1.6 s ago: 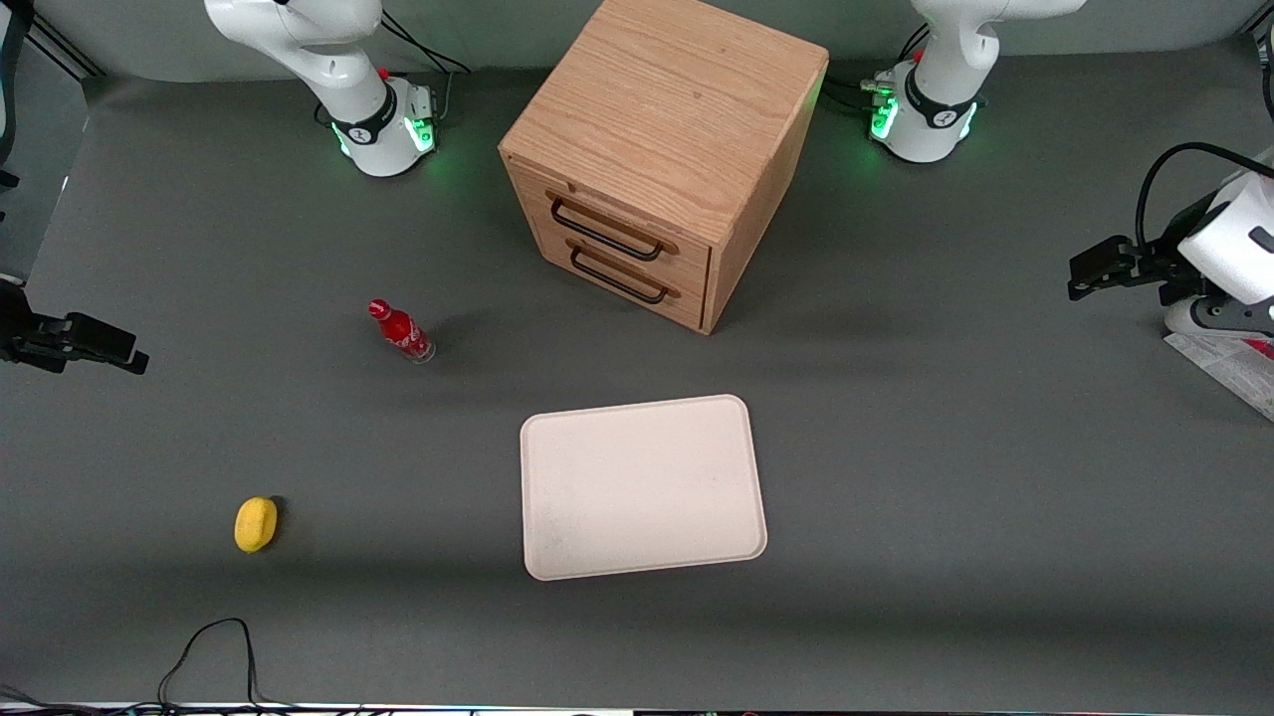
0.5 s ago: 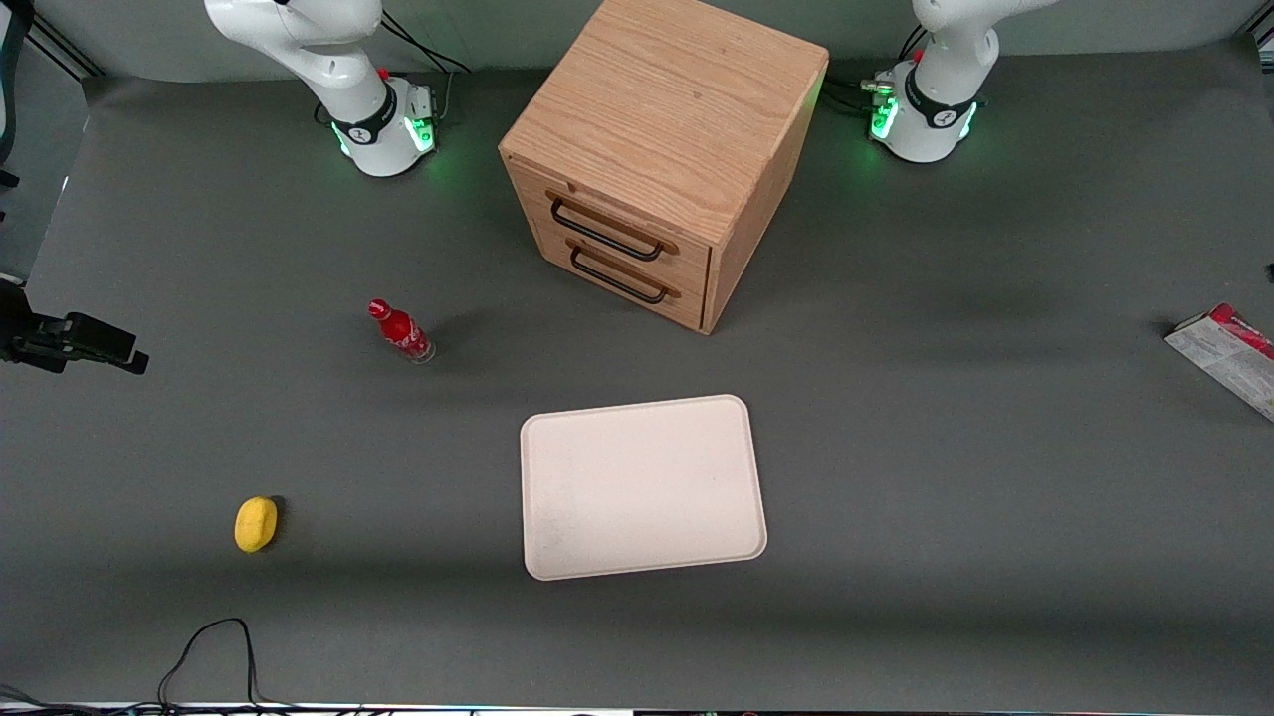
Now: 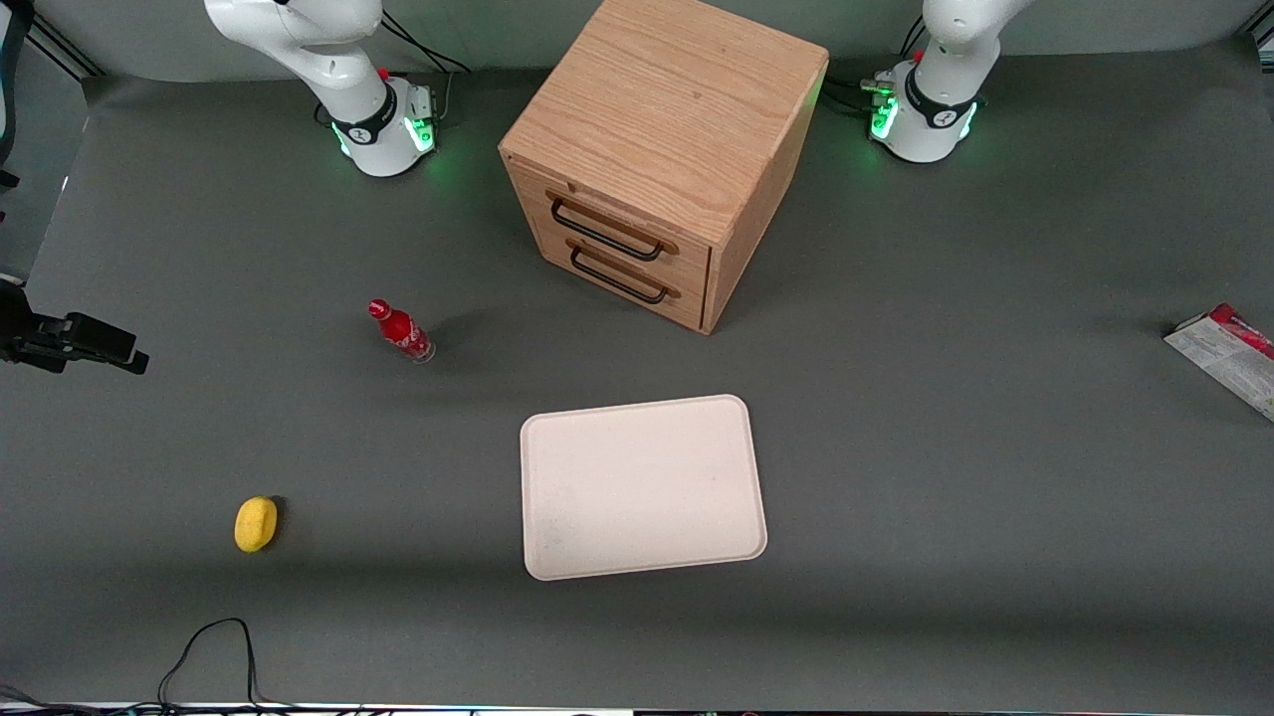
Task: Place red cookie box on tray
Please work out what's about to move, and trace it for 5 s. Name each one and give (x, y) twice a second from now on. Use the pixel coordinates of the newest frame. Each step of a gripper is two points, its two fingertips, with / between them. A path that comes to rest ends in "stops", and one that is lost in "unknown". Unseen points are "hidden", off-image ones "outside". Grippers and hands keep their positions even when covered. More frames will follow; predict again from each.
red cookie box: (1238, 366) (1238, 366) (1238, 366) (1238, 366) (1238, 366) (1236, 368) (1250, 361) hidden hidden hidden (932, 366)
gripper: outside outside outside outside (1268, 377)/outside (1253, 376)/(1262, 360) (1264, 367)/(1265, 366) outside outside outside (951, 360)/(954, 360)

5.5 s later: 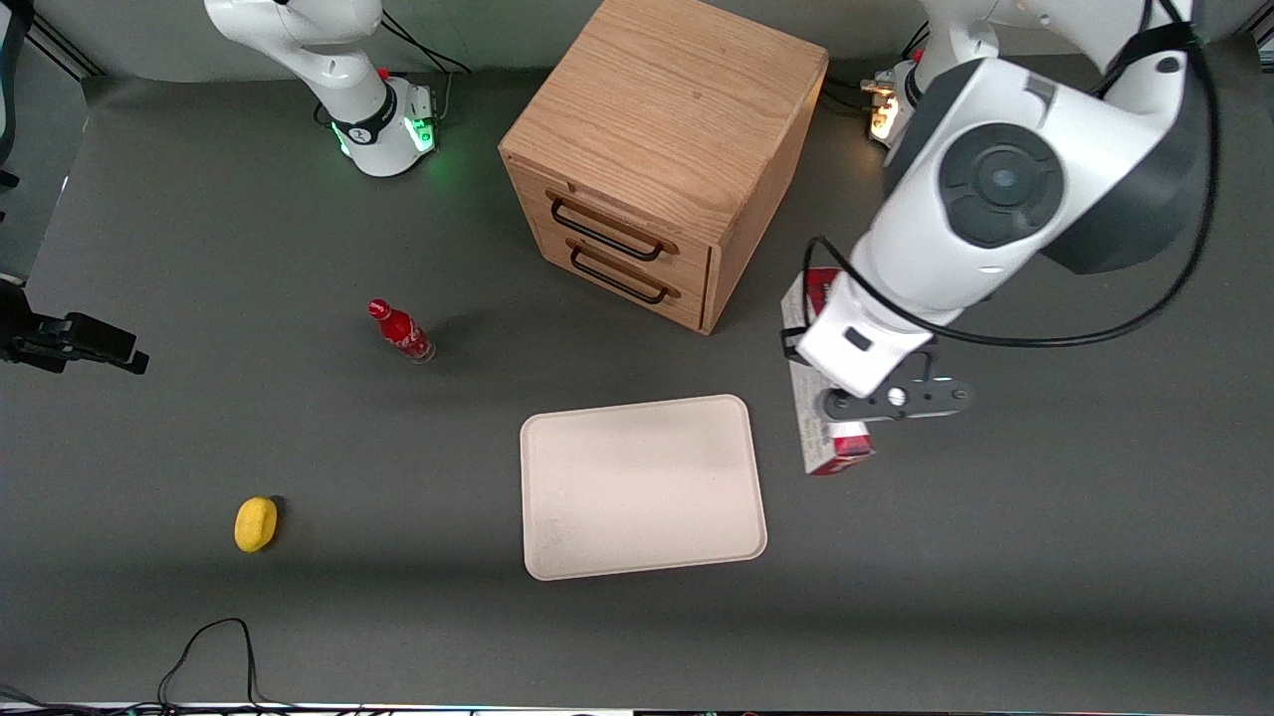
red cookie box: (826, 372) (767, 405) (746, 441) (739, 462) stops
gripper: (818, 364)/(821, 364) (753, 381)/(755, 381) (739, 439)/(741, 439) (738, 461)/(740, 460) (729, 464)/(753, 462) (738, 430)/(804, 421) (812, 326)/(894, 310) (1010, 315)/(1099, 308) (1060, 314)/(1145, 312) (1078, 323)/(1163, 319) (1080, 328)/(1165, 324)

